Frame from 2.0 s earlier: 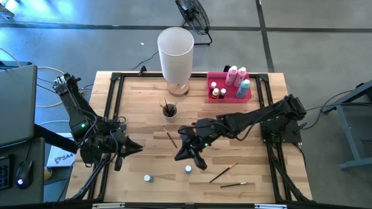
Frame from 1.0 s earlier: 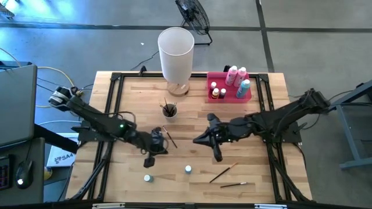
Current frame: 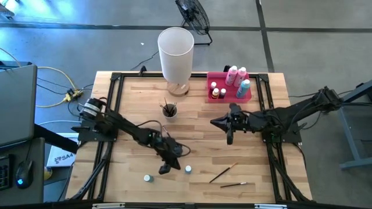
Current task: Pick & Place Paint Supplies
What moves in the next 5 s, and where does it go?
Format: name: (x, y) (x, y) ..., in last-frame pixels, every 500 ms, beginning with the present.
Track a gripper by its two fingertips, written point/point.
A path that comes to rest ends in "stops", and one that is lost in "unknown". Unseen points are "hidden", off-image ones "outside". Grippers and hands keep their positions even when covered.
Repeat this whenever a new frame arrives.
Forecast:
small blue paint bottle with white cap: (188, 170) (188, 170) (193, 168) (194, 168) (199, 164) (205, 158) (207, 152) (210, 141) (212, 132) stops
robot's left gripper: (180, 170)/(180, 170) (184, 175)/(184, 175) (191, 175)/(191, 175) (193, 176)/(193, 176) (201, 173)/(201, 173) (207, 167)/(207, 167) (208, 159)/(208, 159) (211, 148)/(211, 148) (213, 138)/(213, 138) (213, 145)/(213, 145) (210, 162)/(210, 162)
robot's right gripper: (211, 122)/(211, 122) (209, 118)/(209, 118) (209, 117)/(209, 117) (210, 115)/(210, 115) (214, 111)/(214, 111) stops

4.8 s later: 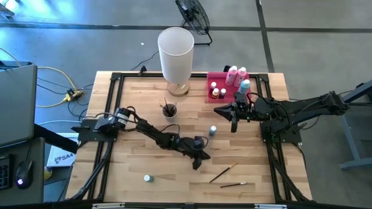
robot's left gripper: (211, 158)/(211, 158) (208, 165)/(208, 165) (197, 150)/(197, 150) (170, 135)/(170, 135) (153, 123)/(153, 123) (143, 112)/(143, 112) (143, 107)/(143, 107) stops
robot's right gripper: (214, 110)/(214, 110) (214, 112)/(214, 112) (214, 115)/(214, 115) (214, 111)/(214, 111) (214, 107)/(214, 107) (216, 110)/(216, 110) (213, 114)/(213, 114) (215, 124)/(215, 123) (210, 125)/(210, 124) (210, 127)/(210, 121) (209, 130)/(210, 123)

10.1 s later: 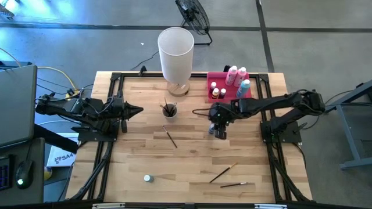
small blue paint bottle with white cap: (212, 128) (218, 111) (217, 91) (216, 80) hidden hidden hidden (220, 83) (220, 85) stops
robot's right gripper: (212, 128)/(212, 124) (216, 113)/(218, 109) (218, 89)/(220, 85) (216, 77)/(219, 74) (216, 72)/(218, 69) (218, 69)/(220, 66) (221, 74)/(224, 71) (221, 80)/(224, 78) (219, 80)/(223, 79) (220, 81)/(223, 80) (221, 84)/(224, 82)

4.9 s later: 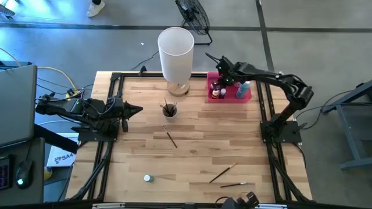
robot's left gripper: (143, 108)/(143, 108) (143, 109)/(143, 109) (143, 109)/(143, 109) (143, 109)/(143, 109) (143, 109)/(143, 109) (143, 110)/(143, 110) (143, 109)/(143, 109) (143, 109)/(143, 109) (143, 109)/(143, 111) (143, 115)/(143, 117) (142, 115)/(143, 117)
robot's right gripper: (221, 83)/(225, 82) (220, 83)/(224, 82) (220, 83)/(224, 81) (216, 74)/(220, 72) (205, 83)/(207, 80) (203, 95)/(203, 95) (201, 101)/(201, 101) (198, 100)/(198, 100) (187, 120)/(188, 116) (196, 138)/(197, 137) (221, 153)/(222, 153)

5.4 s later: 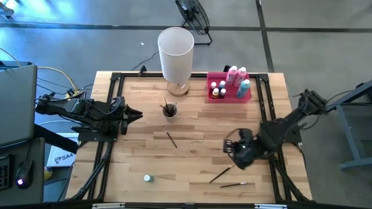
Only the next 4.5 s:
black paintbrush with orange tip: (223, 173) (223, 173) (223, 173) (223, 173) (223, 172) (220, 172) (215, 172) (209, 174) (206, 175) (206, 176)
robot's right gripper: (233, 151)/(233, 151) (235, 152)/(235, 152) (239, 165)/(239, 165) (234, 169)/(234, 169) (234, 168)/(234, 168) (226, 160)/(226, 160) (215, 151)/(215, 151) (207, 155)/(207, 155) (210, 179)/(210, 179) (205, 185)/(205, 185)

